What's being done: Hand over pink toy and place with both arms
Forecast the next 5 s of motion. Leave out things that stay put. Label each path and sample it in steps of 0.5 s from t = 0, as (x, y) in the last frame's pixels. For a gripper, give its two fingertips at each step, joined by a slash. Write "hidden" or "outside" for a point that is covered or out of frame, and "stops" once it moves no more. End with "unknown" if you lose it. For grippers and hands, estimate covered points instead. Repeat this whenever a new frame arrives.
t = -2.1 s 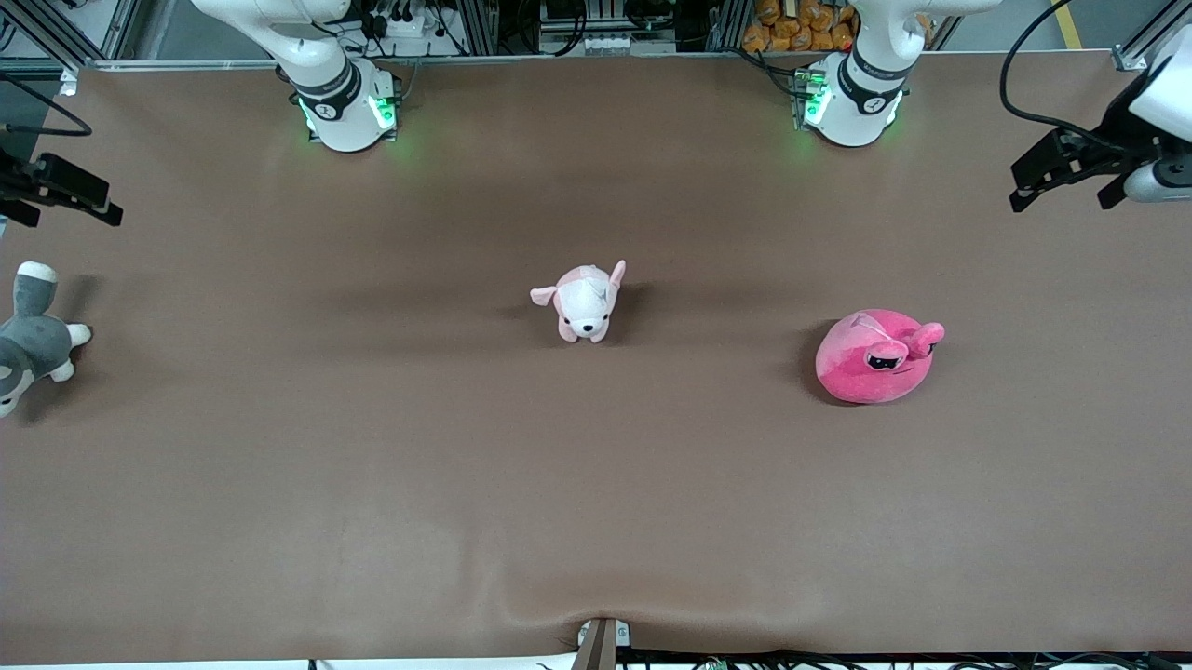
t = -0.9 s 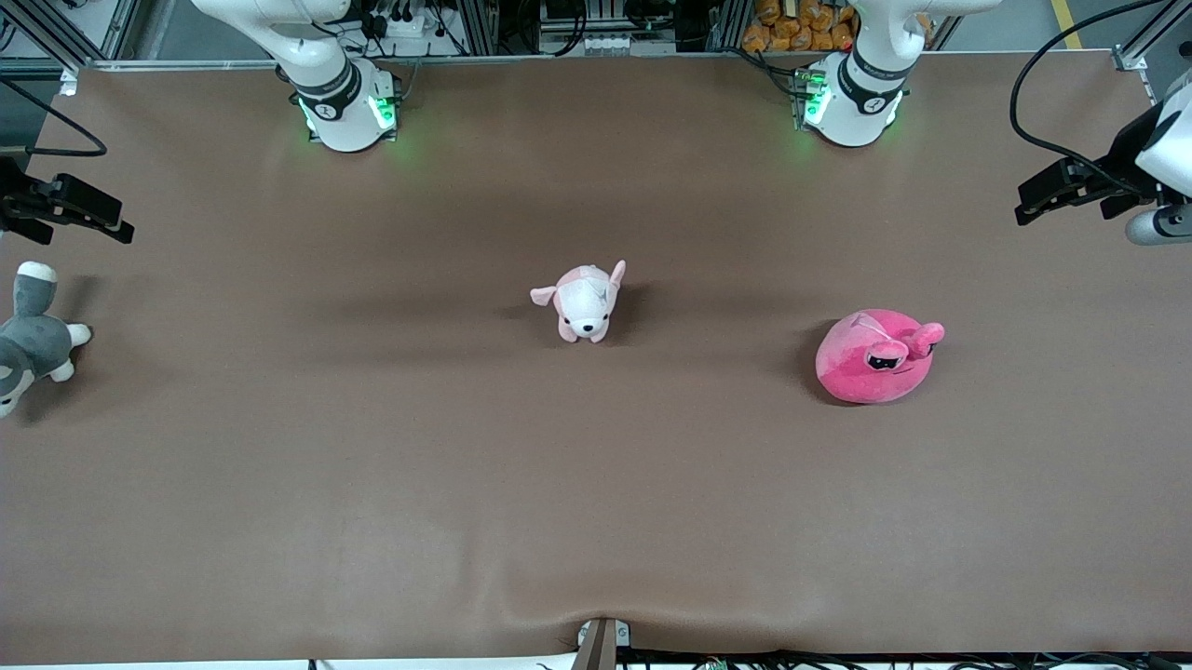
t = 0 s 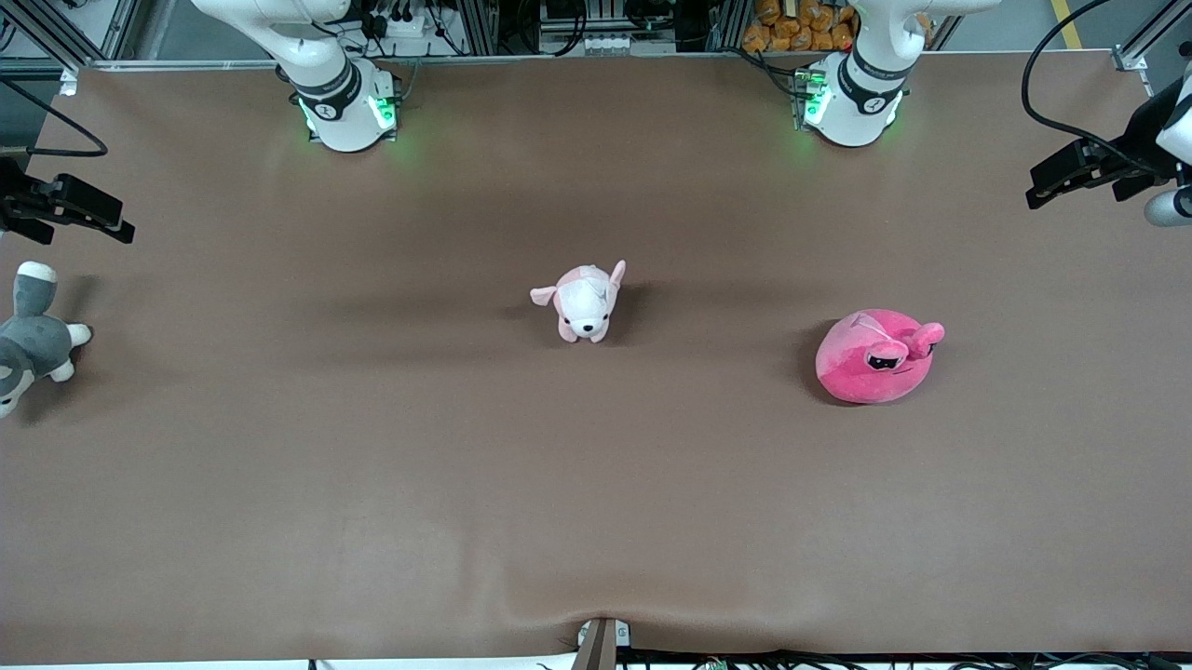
robot's left gripper: (1036, 205)/(1117, 196) (1038, 198)/(1117, 184) (1043, 202)/(1110, 177) (1025, 219)/(1080, 185) (1001, 248)/(1037, 203) (979, 283)/(991, 230) (954, 326)/(949, 271) (949, 344)/(938, 289) (944, 354)/(932, 300) (932, 353)/(923, 313) (917, 346)/(915, 337)

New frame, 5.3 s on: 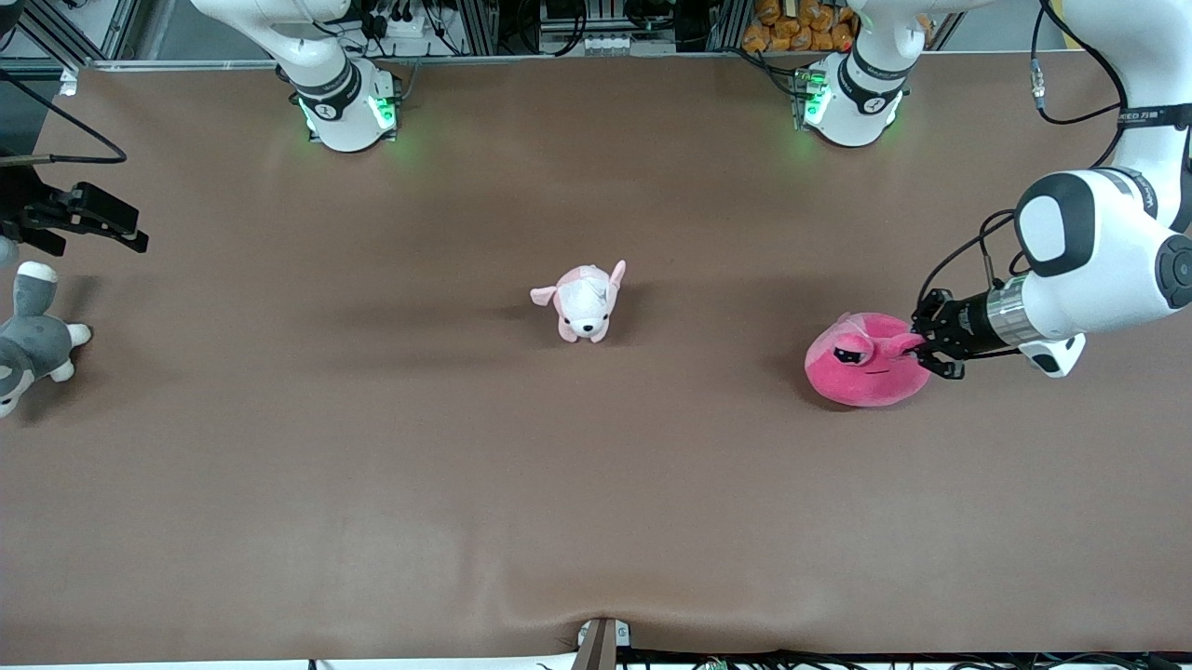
pink round plush toy: (868, 359) (846, 321) (754, 289) (634, 259) (556, 264) (498, 268) (490, 266) (485, 261) (463, 272) (400, 293) (322, 320)
robot's left gripper: (904, 348)/(902, 339) (879, 305)/(879, 297) (760, 250)/(760, 241) (658, 226)/(658, 217) (552, 224)/(551, 215) (511, 237)/(509, 228) (501, 234)/(499, 225) (497, 230)/(496, 221) (496, 229)/(494, 220) (530, 251)/(522, 200) (710, 286)/(723, 221)
robot's right gripper: (65, 248)/(142, 245) (62, 248)/(139, 245) (77, 247)/(152, 248) (172, 249)/(238, 260) (298, 225)/(350, 254) (381, 205)/(420, 249) (413, 220)/(448, 267) (434, 218)/(464, 261) (442, 240)/(450, 251) (357, 263)/(364, 272) (272, 299)/(278, 308)

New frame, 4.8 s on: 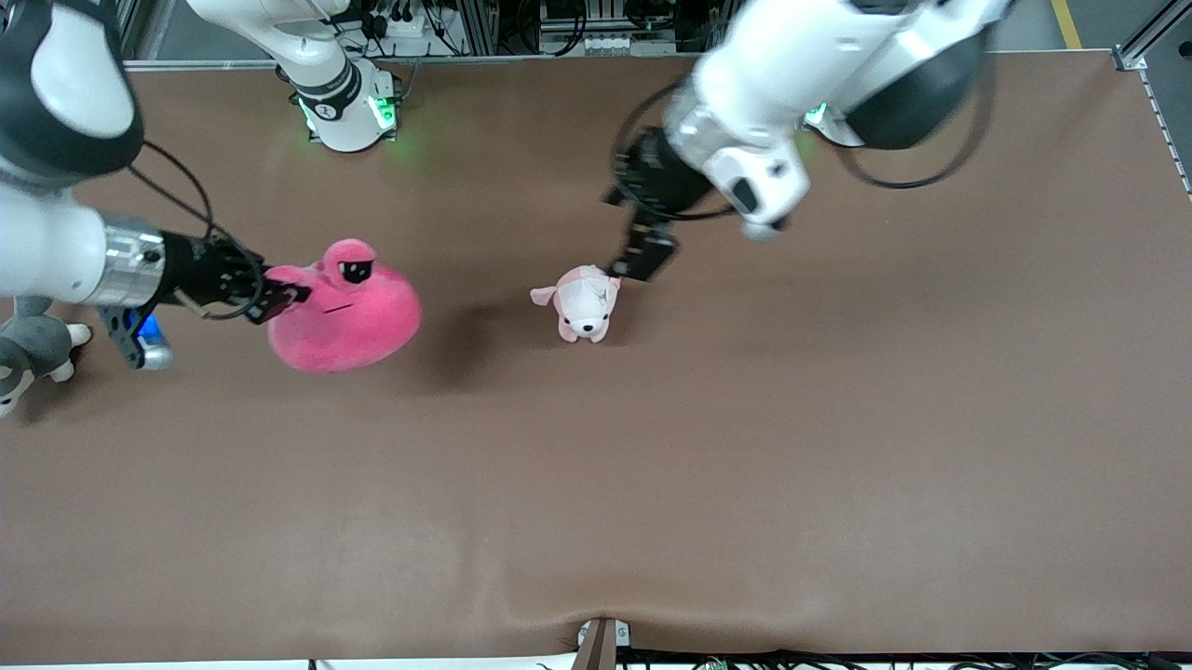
pink round plush toy: (343, 309) (298, 333) (283, 341) (281, 350) stops
robot's left gripper: (616, 270)/(615, 202) (810, 302)/(840, 243) (900, 297)/(961, 258) (985, 243)/(1065, 224) (1035, 187)/(1116, 171) stops
robot's right gripper: (300, 284)/(307, 293) (251, 315)/(256, 323) (234, 328)/(240, 336) (213, 324)/(249, 346) (194, 319)/(246, 329) (155, 309)/(213, 313) (115, 281)/(183, 279) (87, 215)/(161, 213) (47, 206)/(124, 208) (41, 206)/(119, 208) (55, 201)/(132, 202)

